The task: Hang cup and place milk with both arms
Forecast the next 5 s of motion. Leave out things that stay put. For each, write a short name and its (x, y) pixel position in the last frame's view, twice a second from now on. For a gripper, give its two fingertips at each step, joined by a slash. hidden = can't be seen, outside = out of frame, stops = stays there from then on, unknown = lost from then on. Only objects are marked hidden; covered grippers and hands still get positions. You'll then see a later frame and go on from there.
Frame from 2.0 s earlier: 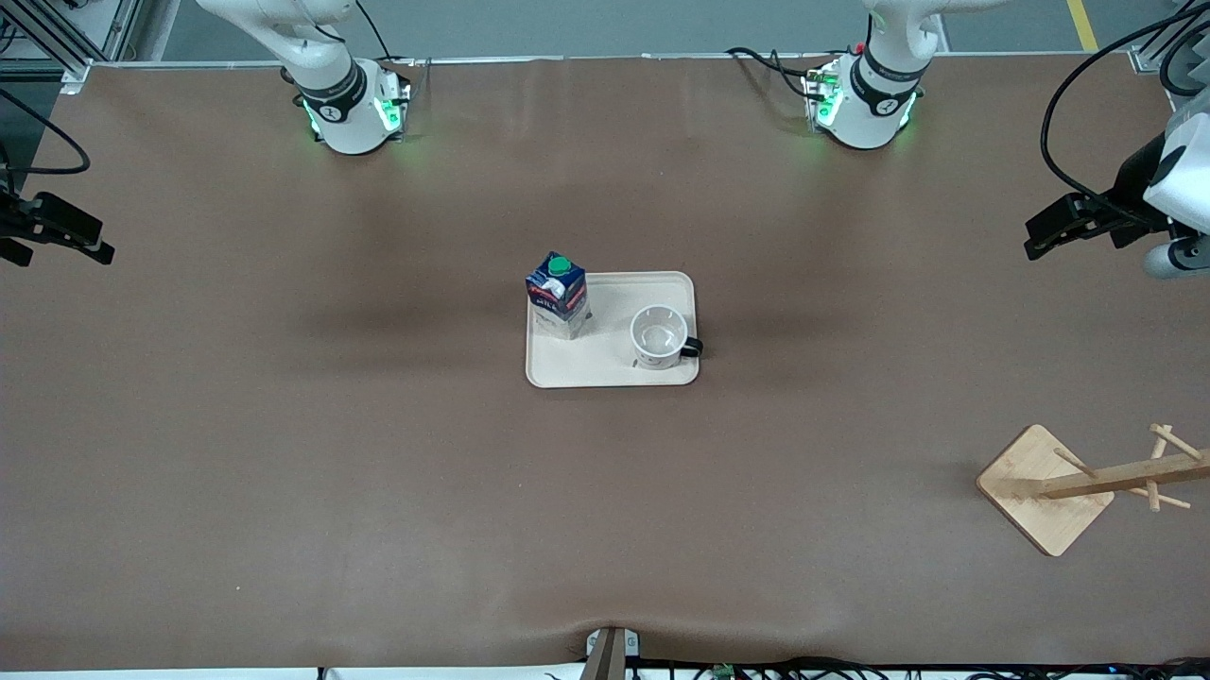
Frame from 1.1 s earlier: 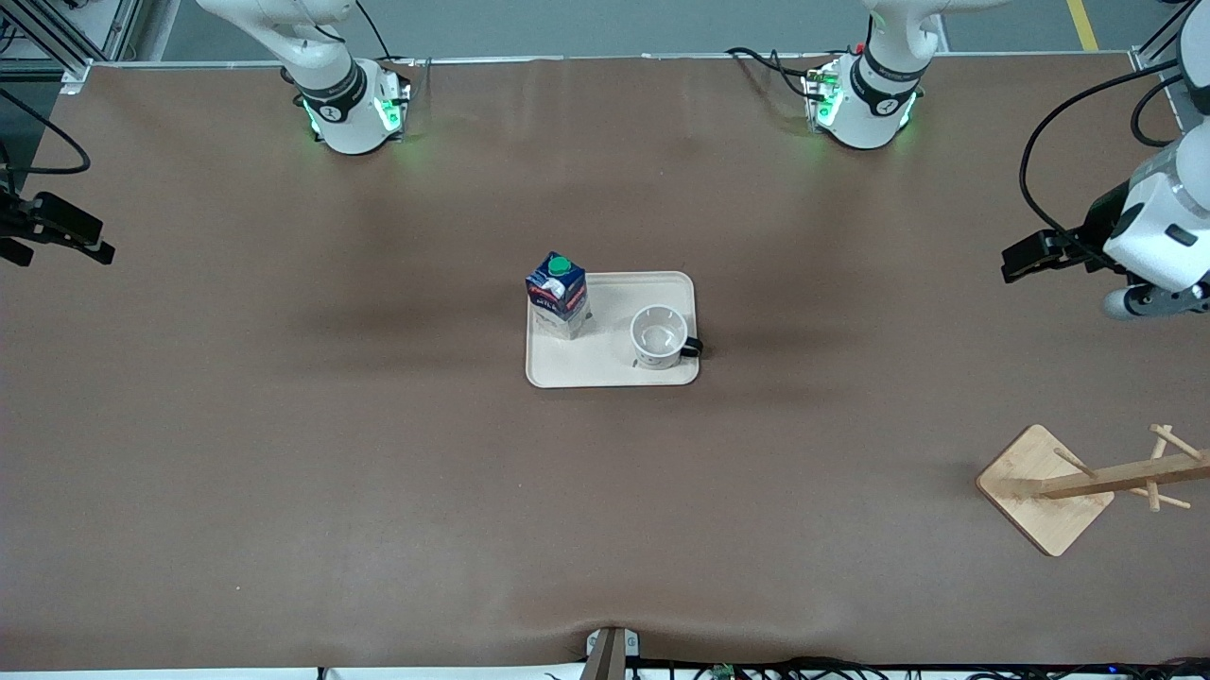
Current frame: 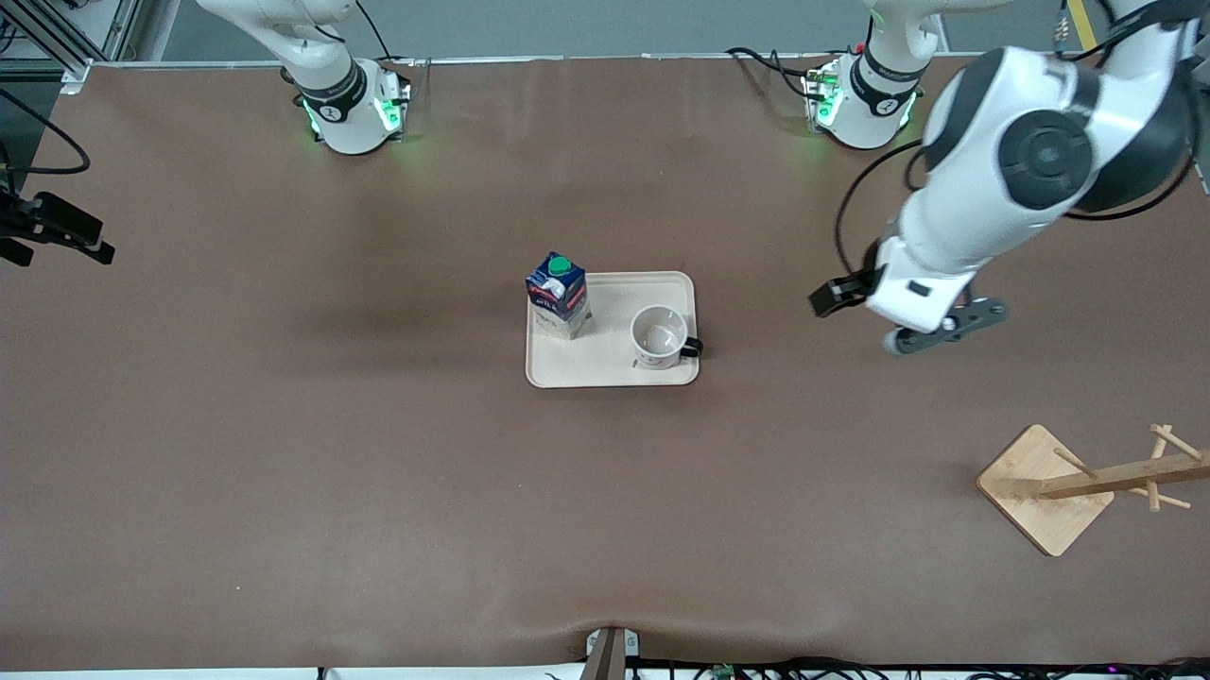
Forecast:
white smiley mug with black handle: (660, 336) (660, 336) (660, 336) (660, 336) (658, 338) (653, 344) (668, 354) (717, 368) (798, 367) (879, 365) (948, 366)
robot's left gripper: (824, 309)/(884, 288) (709, 325)/(758, 294) (663, 325)/(698, 294) (661, 323)/(685, 296) (660, 324)/(671, 310) (660, 322)/(662, 319) (672, 333)/(674, 330) (727, 351)/(730, 348) (792, 362)/(795, 360) (903, 360)/(907, 359) (989, 353)/(993, 353)
robot's right gripper: (32, 259)/(108, 257) (32, 259)/(108, 257) (32, 259)/(108, 257) (32, 259)/(107, 257) (32, 259)/(107, 257) (32, 259)/(107, 257) (32, 259)/(107, 257) (35, 260)/(111, 257) (56, 275)/(128, 273) (84, 278)/(153, 275) (152, 275)/(216, 275)

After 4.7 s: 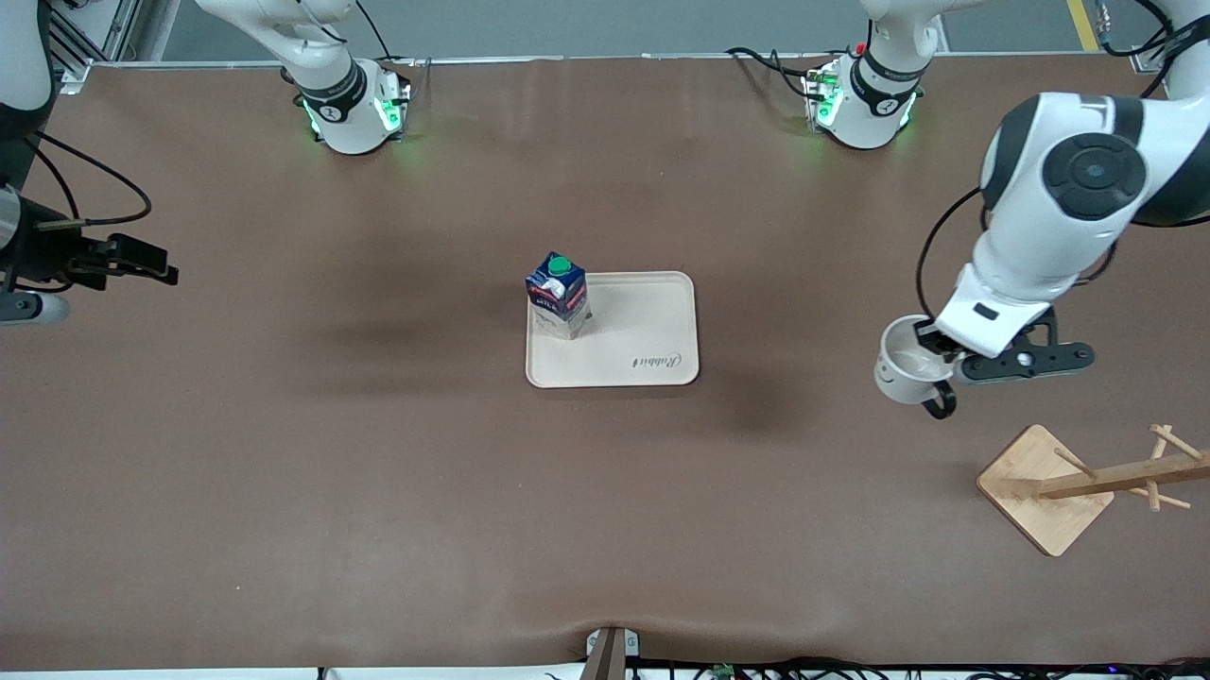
white smiley mug with black handle: (913, 365) (974, 366) (1034, 368) (1095, 370) (1119, 372) (1132, 385) (1132, 393) (1130, 433) stops
blue milk carton with green cap: (558, 297) (558, 297) (558, 297) (558, 297) (558, 297) (558, 297) (559, 300) (507, 290) (391, 293) (299, 312) (255, 323)
robot's left gripper: (946, 356)/(951, 356) (1021, 349)/(1026, 349) (1097, 354)/(1101, 355) (1133, 376)/(1138, 377) (1160, 378)/(1165, 379) (1174, 393)/(1179, 394) (1170, 399)/(1174, 400) (1172, 408)/(1186, 413) (1157, 400)/outside (1142, 388)/outside (1129, 369)/(1201, 377)
robot's right gripper: (105, 282)/(172, 277) (186, 273)/(251, 271) (321, 263)/(385, 273) (486, 259)/(541, 277) (512, 254)/(559, 281) (520, 256)/(565, 287) (544, 271)/(572, 293) (489, 252)/(516, 277) (364, 269)/(395, 289) (212, 287)/(245, 300) (209, 299)/(237, 308)

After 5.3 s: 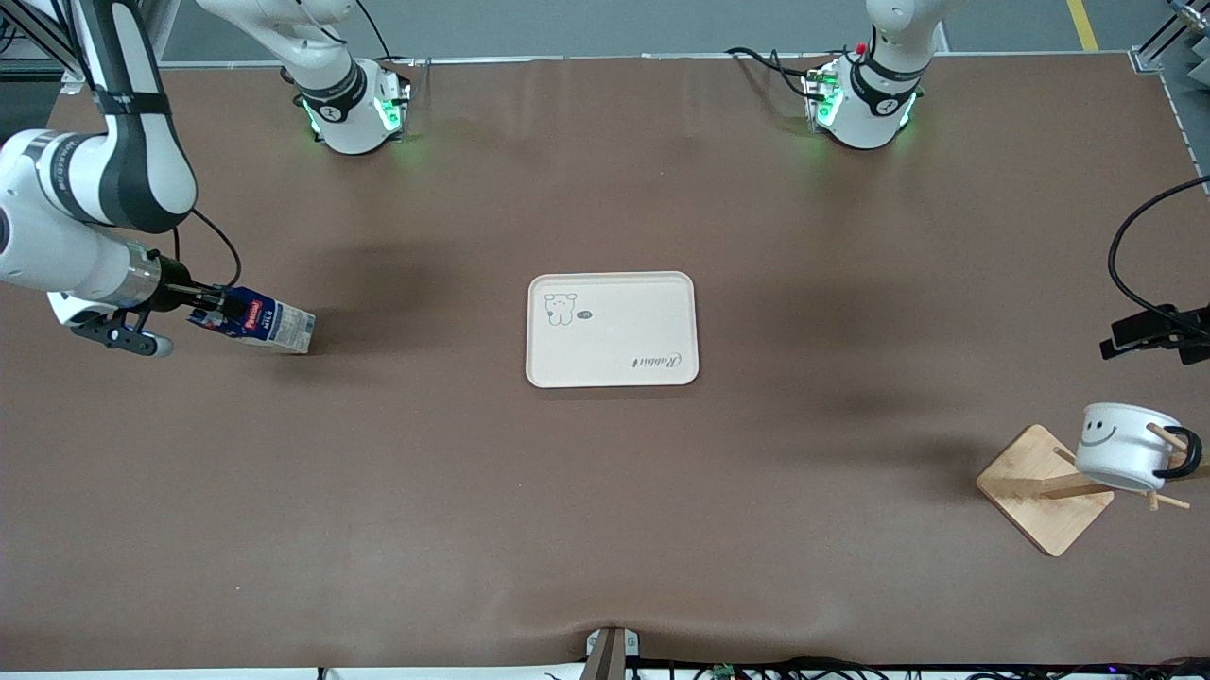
robot's left gripper: (1107, 353)/(1179, 357) (1093, 325)/(1167, 329) (1075, 316)/(1149, 321) (1024, 309)/(1095, 306) (1005, 301)/(1075, 295) (1004, 300)/(1075, 293) (1010, 295)/(1084, 280) (1011, 258)/(1088, 241) (995, 238)/(1071, 227) stops
robot's right gripper: (213, 300)/(240, 308) (213, 300)/(239, 307) (201, 296)/(248, 308) (198, 297)/(247, 310) (108, 299)/(169, 310) (56, 288)/(124, 298) (65, 255)/(136, 262) (27, 252)/(109, 255) stops

